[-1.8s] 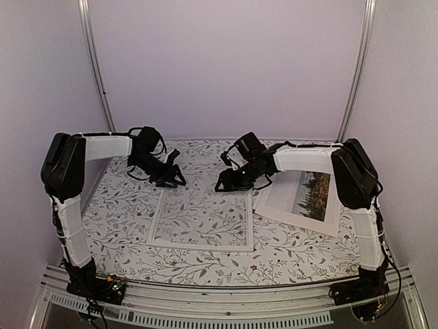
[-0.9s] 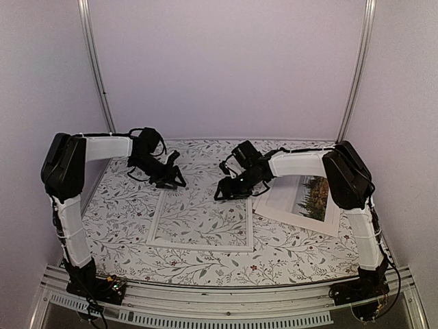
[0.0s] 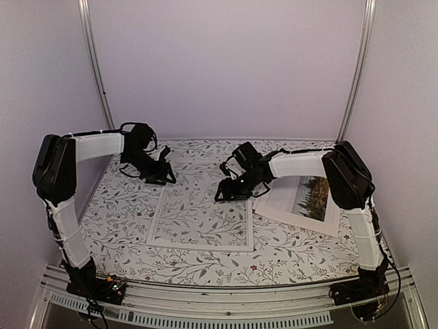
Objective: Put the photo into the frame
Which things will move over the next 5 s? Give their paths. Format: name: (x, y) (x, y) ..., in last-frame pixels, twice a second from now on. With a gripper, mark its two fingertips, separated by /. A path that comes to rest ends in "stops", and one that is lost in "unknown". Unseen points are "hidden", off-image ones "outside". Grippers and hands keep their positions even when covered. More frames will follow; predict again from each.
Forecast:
white picture frame: (205, 202) (205, 202) (205, 202) (205, 202) (205, 202) (205, 202) (205, 202) (205, 202) (204, 202) (197, 199) (194, 197)
robot's left gripper: (166, 184)/(175, 182) (158, 180)/(168, 179) (155, 189)/(166, 187) (147, 170)/(165, 164) (159, 173)/(178, 170) (181, 185)/(203, 189) (194, 193)/(215, 199) (220, 197)/(242, 207) (235, 212)/(257, 226) (225, 207)/(246, 220) (227, 196)/(251, 207)
robot's right gripper: (216, 201)/(228, 200) (216, 200)/(228, 200) (216, 197)/(229, 196) (245, 164)/(264, 165) (295, 174)/(314, 177) (322, 189)/(341, 195) (334, 197)/(348, 204) (336, 199)/(344, 203) (337, 200)/(344, 203) (336, 201)/(342, 203) (332, 202)/(337, 204)

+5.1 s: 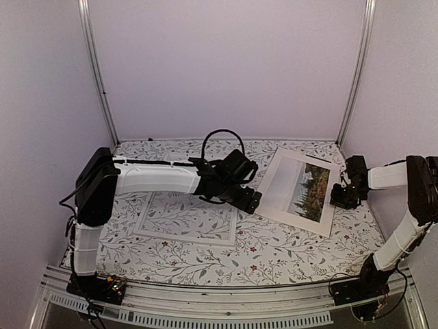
robot's left gripper: (234, 194)/(257, 205) (249, 193)/(268, 203) (245, 191)/(260, 200) (247, 195)/(257, 200) (246, 195)/(253, 199) (246, 195)/(251, 197) (248, 190)/(252, 192) (245, 192)/(249, 193) (240, 190)/(253, 194) (243, 193)/(256, 197) (241, 193)/(255, 198)
robot's right gripper: (331, 203)/(335, 204) (328, 210)/(332, 211) (328, 210)/(332, 212) (328, 210)/(332, 212) (327, 210)/(332, 211) (326, 209)/(332, 211) (325, 209)/(332, 211) (323, 207)/(331, 210) (322, 205)/(331, 209) (322, 205)/(331, 209) (321, 209)/(331, 213)

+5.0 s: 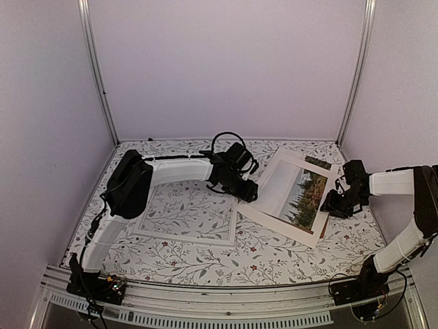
white mat border: (292, 195) (291, 193) (291, 192) (291, 189) (291, 187) (289, 190) (289, 189) (275, 182) (233, 175) (198, 181) (196, 189)
robot's left gripper: (241, 193)/(255, 198) (244, 197)/(256, 201) (244, 199)/(254, 201) (246, 199)/(254, 199) (247, 196)/(255, 194) (250, 191)/(257, 187) (250, 190)/(251, 190) (245, 176)/(245, 176) (199, 169)/(199, 169) (159, 185)/(159, 185) (152, 193)/(152, 193)
robot's right gripper: (321, 209)/(331, 213) (319, 208)/(328, 213) (319, 208)/(328, 213) (318, 207)/(327, 212) (317, 207)/(327, 211) (317, 206)/(326, 210) (317, 206)/(326, 210) (315, 180)/(328, 187) (315, 162)/(327, 170) (311, 176)/(322, 184) (310, 181)/(321, 189)

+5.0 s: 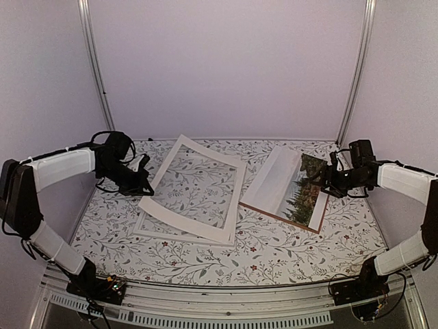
white mat border: (197, 189) (186, 184) (188, 189) (192, 192) (194, 194) stops
robot's left gripper: (153, 194)/(153, 194) (144, 191)/(144, 191) (147, 195)/(147, 195) (151, 199)/(151, 199) (153, 201)/(153, 201) (150, 203)/(154, 201) (147, 202)/(156, 200) (143, 198)/(155, 197) (145, 193)/(157, 192) (160, 178)/(181, 178) (165, 149)/(192, 161)
robot's right gripper: (310, 181)/(321, 189) (309, 183)/(320, 190) (308, 185)/(319, 193) (307, 187)/(318, 194) (307, 187)/(318, 195) (307, 188)/(318, 196) (307, 190)/(318, 197) (307, 190)/(318, 198) (307, 190)/(318, 198) (315, 186)/(331, 193) (319, 180)/(336, 187)

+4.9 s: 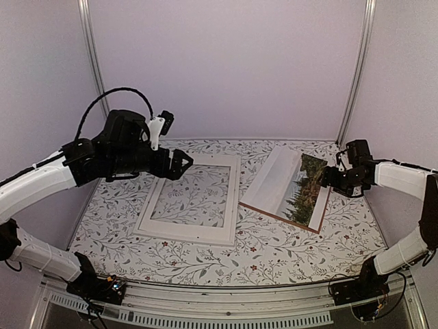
forest landscape photo: (289, 187) (289, 187) (289, 187) (289, 187) (289, 187) (289, 187) (289, 187) (291, 188) (291, 191) (290, 194) (288, 198)
brown backing board: (289, 188) (289, 188) (289, 188) (289, 188) (289, 188) (289, 188) (289, 188) (291, 190) (291, 192) (290, 196) (288, 199)
robot's left gripper: (167, 155)/(192, 162) (151, 144)/(181, 156) (199, 152)/(225, 163) (230, 150)/(254, 161) (245, 176)/(265, 185) (243, 187)/(263, 194) (245, 190)/(265, 195) (244, 204)/(262, 207) (241, 225)/(259, 229) (236, 221)/(257, 225) (239, 207)/(259, 211)
robot's right gripper: (317, 182)/(334, 189) (324, 175)/(343, 181) (319, 171)/(337, 177) (317, 172)/(336, 178) (315, 188)/(332, 194) (315, 195)/(332, 202) (314, 197)/(332, 204) (314, 197)/(331, 204) (315, 203)/(330, 212) (319, 196)/(335, 204) (315, 198)/(331, 204)

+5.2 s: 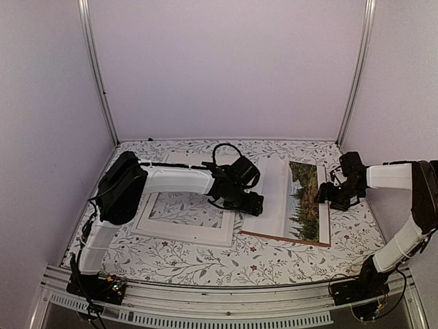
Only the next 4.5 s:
forest landscape photo: (288, 199) (287, 199) (286, 198) (284, 196) (283, 194) (283, 191) (284, 189) stops
robot's left gripper: (241, 207)/(260, 211) (241, 207)/(260, 211) (243, 207)/(260, 209) (242, 207)/(258, 205) (243, 206)/(258, 205) (248, 199)/(262, 196) (247, 194)/(260, 188) (248, 188)/(260, 180) (247, 180)/(258, 171) (250, 174)/(260, 162)
robot's right gripper: (315, 200)/(330, 206) (312, 202)/(327, 207) (310, 200)/(323, 206) (309, 200)/(321, 206) (306, 200)/(318, 206) (303, 201)/(314, 208) stops

